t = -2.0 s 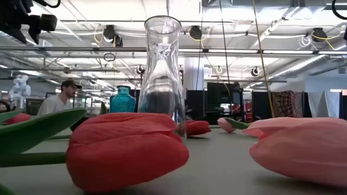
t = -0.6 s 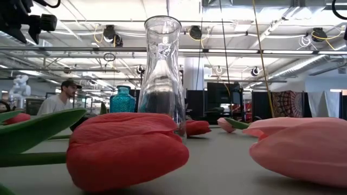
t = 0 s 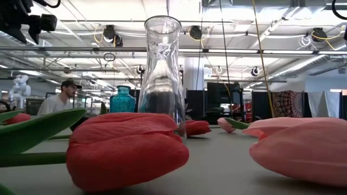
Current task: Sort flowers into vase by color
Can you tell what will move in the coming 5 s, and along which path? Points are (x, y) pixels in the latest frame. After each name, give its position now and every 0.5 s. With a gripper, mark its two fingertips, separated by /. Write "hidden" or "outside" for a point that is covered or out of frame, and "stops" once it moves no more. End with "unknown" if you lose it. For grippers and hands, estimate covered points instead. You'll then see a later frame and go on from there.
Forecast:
robot's right gripper: outside outside outside outside outside outside outside outside outside (300, 25)/(301, 25) outside

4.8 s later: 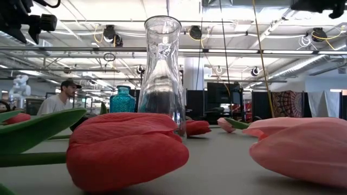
robot's right gripper: (290, 7)/(291, 7) outside outside outside outside outside outside outside (252, 25)/(241, 27) (275, 44)/(256, 45) (295, 79)/(273, 83)

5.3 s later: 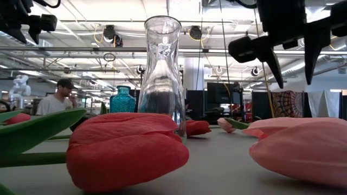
tulip with long green leaves and stem: hidden hidden hidden hidden hidden hidden hidden hidden hidden (296, 97) (286, 77)
robot's right gripper: (307, 84)/(283, 87) (335, 90)/(305, 94) (328, 109)/(301, 106) (311, 123)/(287, 118) (317, 135)/(292, 131) (306, 136)/(283, 131) (310, 137)/(287, 133) (304, 136)/(293, 134) (302, 135)/(301, 135) (295, 123)/(294, 123) (271, 82)/(271, 82)

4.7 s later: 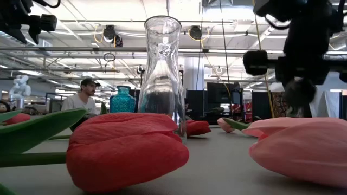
tulip with long green leaves and stem: (296, 97) (280, 64) (264, 30) (285, 23) (315, 23) hidden hidden hidden hidden hidden (332, 15)
robot's right gripper: (290, 110)/(290, 110) (257, 54)/(257, 54) outside outside outside outside outside outside outside outside outside

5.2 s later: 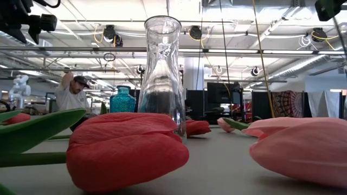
tulip with long green leaves and stem: (332, 15) (327, 19) (322, 24) stops
robot's right gripper: outside outside outside outside outside/(263, 3) (238, 4)/(240, 11) (226, 14)/(227, 19) (215, 22)/(214, 25) (198, 46)/(195, 49) (196, 67)/(190, 68) (195, 86)/(186, 87)

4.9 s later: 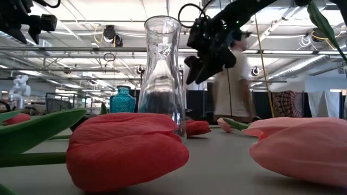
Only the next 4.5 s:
tulip with dark green leaves: hidden (214, 112) (214, 112) (214, 112) (214, 112) (214, 112) (214, 112) (214, 112) (211, 112) (205, 110)
robot's right gripper: (195, 83)/(186, 83) (196, 96)/(185, 97) (197, 102)/(184, 102) (197, 114)/(185, 114) (199, 118)/(187, 118) (200, 127)/(189, 126) (196, 126)/(190, 126) (195, 127)/(195, 127) (193, 121)/(193, 121) (190, 107)/(190, 107)

